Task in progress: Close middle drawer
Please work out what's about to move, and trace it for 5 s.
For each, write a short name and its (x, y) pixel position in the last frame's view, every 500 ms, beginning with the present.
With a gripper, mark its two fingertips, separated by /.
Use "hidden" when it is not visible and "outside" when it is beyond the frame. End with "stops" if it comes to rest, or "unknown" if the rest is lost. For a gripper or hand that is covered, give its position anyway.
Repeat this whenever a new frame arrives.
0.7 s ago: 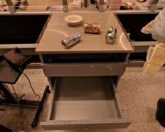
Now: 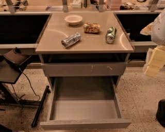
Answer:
gray drawer: (85, 101) (85, 101) (85, 101) (85, 101) (85, 101) (85, 101) (85, 101) (85, 100) (85, 98) (85, 96) (85, 91)
robot gripper: (140, 33)/(145, 78) (131, 51)/(135, 99) (123, 74)/(124, 115) (116, 99)/(112, 128) (113, 111)/(108, 131) (112, 117)/(107, 131) (111, 125)/(104, 131) (110, 128)/(103, 131) (110, 126)/(101, 131) (106, 122)/(97, 131) (99, 114)/(90, 131)

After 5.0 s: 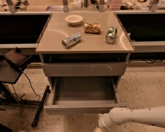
gray drawer: (85, 91) (85, 91) (85, 89) (84, 87) (84, 83) (84, 81) (84, 80) (84, 79) (84, 78) (84, 77) (84, 76)
robot gripper: (99, 114)/(90, 131) (97, 112)/(89, 131) (96, 108)/(88, 131) (94, 103)/(86, 127) (90, 98)/(82, 119) (91, 96)/(82, 117) (91, 94)/(82, 115) (91, 92)/(82, 112) (91, 90)/(82, 109) (91, 89)/(82, 107) (90, 88)/(81, 106)

